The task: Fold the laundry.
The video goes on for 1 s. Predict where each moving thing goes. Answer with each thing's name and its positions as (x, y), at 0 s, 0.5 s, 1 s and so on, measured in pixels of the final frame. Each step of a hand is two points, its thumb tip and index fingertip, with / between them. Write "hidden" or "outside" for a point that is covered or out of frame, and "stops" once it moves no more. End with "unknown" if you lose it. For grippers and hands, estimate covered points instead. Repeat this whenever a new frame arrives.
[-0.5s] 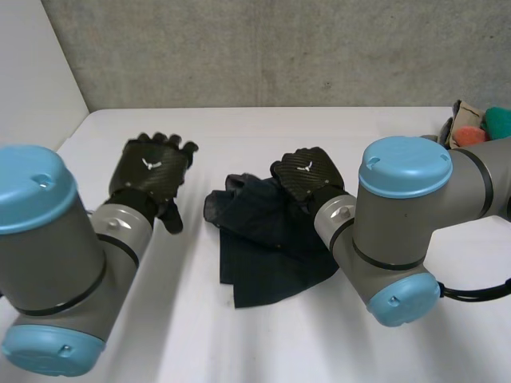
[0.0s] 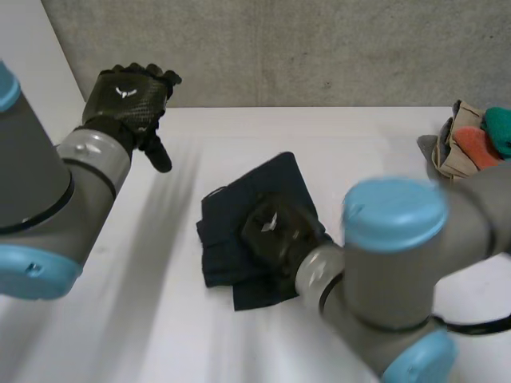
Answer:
left black robot hand: (165, 168)/(179, 81) (237, 225)/(239, 148) (229, 237)/(243, 163)
right black robot hand: (261, 257)/(247, 235) (299, 203)/(277, 133) (308, 211)/(279, 145)

